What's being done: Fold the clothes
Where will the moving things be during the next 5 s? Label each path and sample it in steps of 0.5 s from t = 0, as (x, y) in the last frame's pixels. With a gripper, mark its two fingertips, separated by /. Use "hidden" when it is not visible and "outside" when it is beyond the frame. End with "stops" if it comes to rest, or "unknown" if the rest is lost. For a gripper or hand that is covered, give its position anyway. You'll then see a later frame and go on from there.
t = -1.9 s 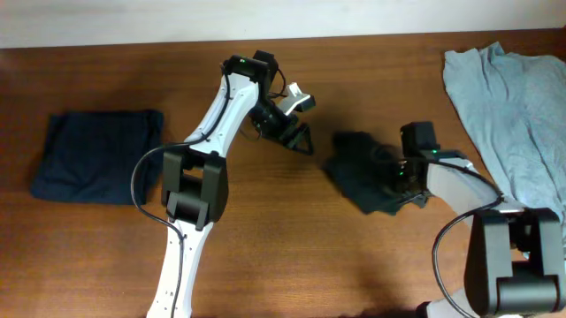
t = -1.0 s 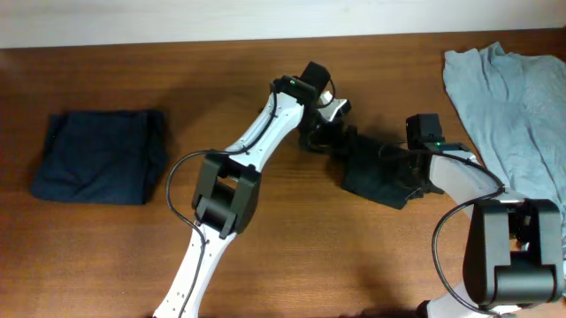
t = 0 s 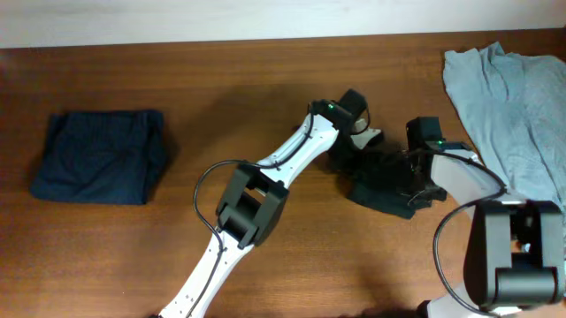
black garment with white logo: (387, 180) (283, 139) (137, 110) (99, 144) (96, 147) (93, 149) stops
robot's left gripper: (369, 182)/(371, 182) (270, 140)/(273, 140) (132, 114)/(136, 113) (94, 157)/(97, 155) (53, 192)/(66, 170) (25, 147)/(29, 143) (81, 169)/(81, 169) (102, 151)/(107, 146) (182, 100)/(203, 110) (189, 104)/(240, 124) (186, 104)/(237, 123)
robot's right gripper: (417, 193)/(417, 193) (413, 157)/(414, 157) (412, 159)/(412, 159) (412, 159)/(412, 159) (412, 161)/(412, 161) (412, 165)/(412, 165) (411, 176)/(412, 176) (409, 180)/(410, 180) (444, 167)/(454, 169) (439, 177)/(494, 191) (428, 181)/(484, 179)

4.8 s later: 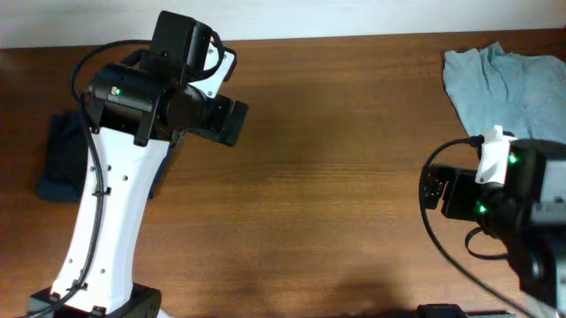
robot's left gripper: (186, 104)/(237, 123) (186, 104)/(237, 123) (186, 105)/(237, 123) (187, 105)/(237, 123) (187, 105)/(238, 123) (187, 105)/(238, 123) (187, 105)/(238, 123) (186, 104)/(237, 123) (163, 100)/(222, 120) (151, 180)/(203, 190) (156, 210)/(204, 216)
robot's right gripper: (425, 174)/(478, 181) (428, 210)/(482, 207) (433, 212)/(493, 205) (393, 228)/(438, 222) (385, 232)/(428, 226) (383, 236)/(424, 230) stops

